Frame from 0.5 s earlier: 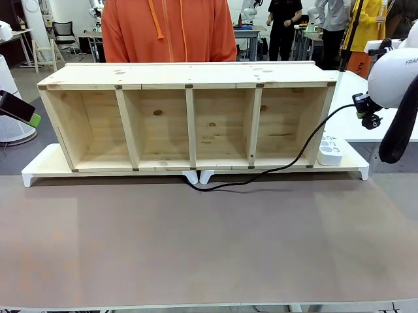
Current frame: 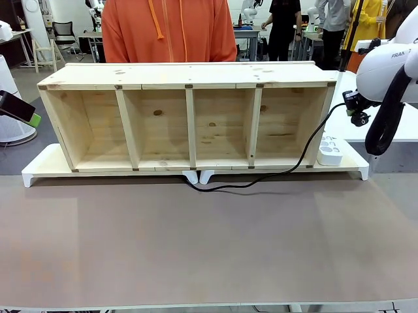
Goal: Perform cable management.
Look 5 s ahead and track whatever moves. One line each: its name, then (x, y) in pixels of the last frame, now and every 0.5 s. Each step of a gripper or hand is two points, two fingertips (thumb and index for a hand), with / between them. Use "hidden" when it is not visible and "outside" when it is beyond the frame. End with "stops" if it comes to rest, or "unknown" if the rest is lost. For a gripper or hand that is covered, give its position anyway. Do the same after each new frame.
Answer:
black power cable with plug: (281, 173) (280, 176) (278, 179) (276, 181) (274, 183) (271, 184) (270, 185) (270, 185) (271, 187) (272, 189) (285, 182)
human hand: outside outside outside outside outside (333, 108)/(335, 117) (333, 108)/(336, 115) (333, 109)/(338, 116) (333, 117)/(338, 124) (333, 124)/(339, 131) (348, 112)/(357, 114)
robot's right gripper: (355, 112)/(350, 113) (355, 113)/(350, 113) (355, 113)/(350, 113) (355, 113)/(350, 113) (355, 112)/(350, 113) (355, 112)/(350, 113) (356, 112)/(349, 113) (365, 110)/(344, 112) stops

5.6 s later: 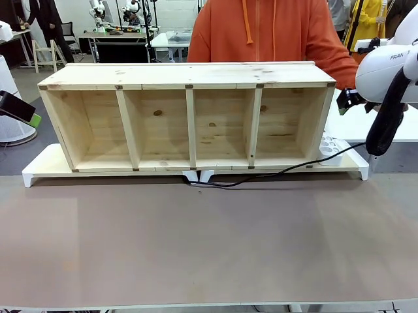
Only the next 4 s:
black power cable with plug: (302, 164) (323, 177) (322, 194) (326, 202) (336, 202) (342, 203) (345, 203) stops
human hand: (384, 112)/(394, 117) (395, 122)/(400, 133) (400, 125)/(405, 137) outside outside (325, 134)/(329, 144) outside outside outside

